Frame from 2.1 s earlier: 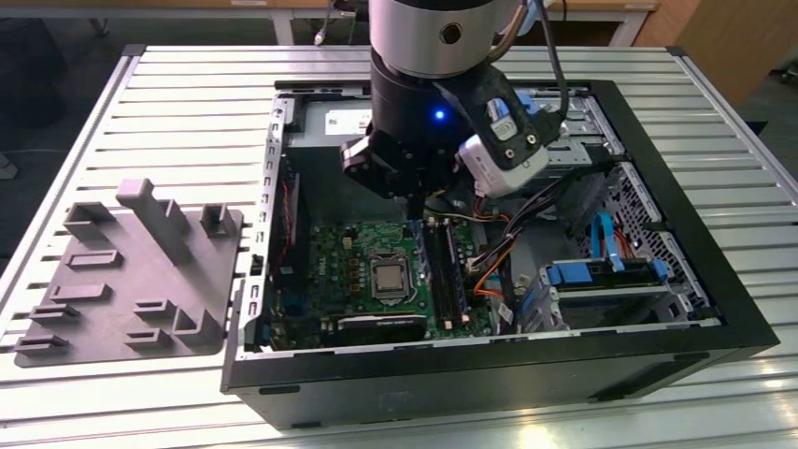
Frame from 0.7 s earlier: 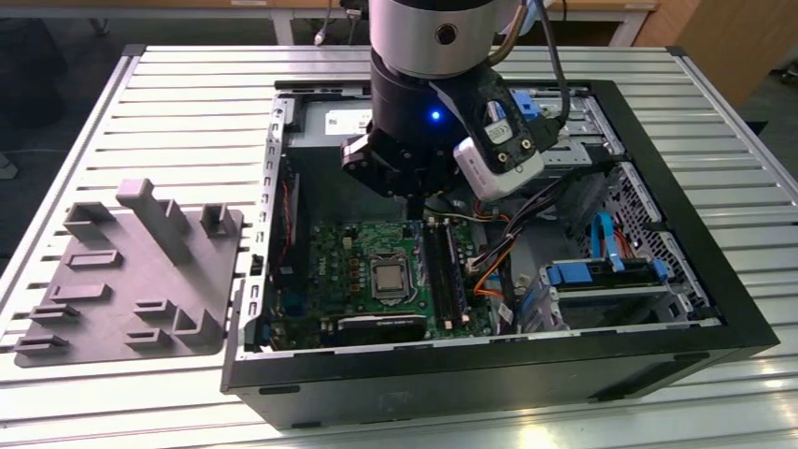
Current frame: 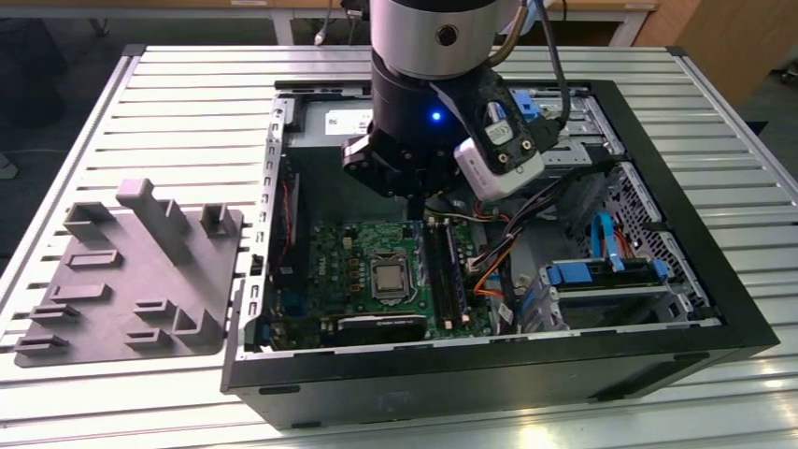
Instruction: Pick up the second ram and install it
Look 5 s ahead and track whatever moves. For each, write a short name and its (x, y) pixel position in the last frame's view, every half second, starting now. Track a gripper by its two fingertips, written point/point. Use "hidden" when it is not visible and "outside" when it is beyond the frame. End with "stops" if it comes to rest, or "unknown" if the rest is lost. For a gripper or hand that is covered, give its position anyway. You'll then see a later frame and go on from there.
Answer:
blue RAM stick: (418, 246) (418, 246) (420, 246) (421, 246) (423, 246) (425, 246) (427, 246) (430, 247) (433, 247) stops
gripper: (416, 217)/(414, 218) (416, 217)/(414, 218) (417, 217)/(415, 218) (418, 217)/(417, 218) (420, 217)/(418, 218) (422, 217)/(420, 217) (425, 217)/(423, 217) (427, 217)/(426, 217) (430, 217)/(429, 218) stops

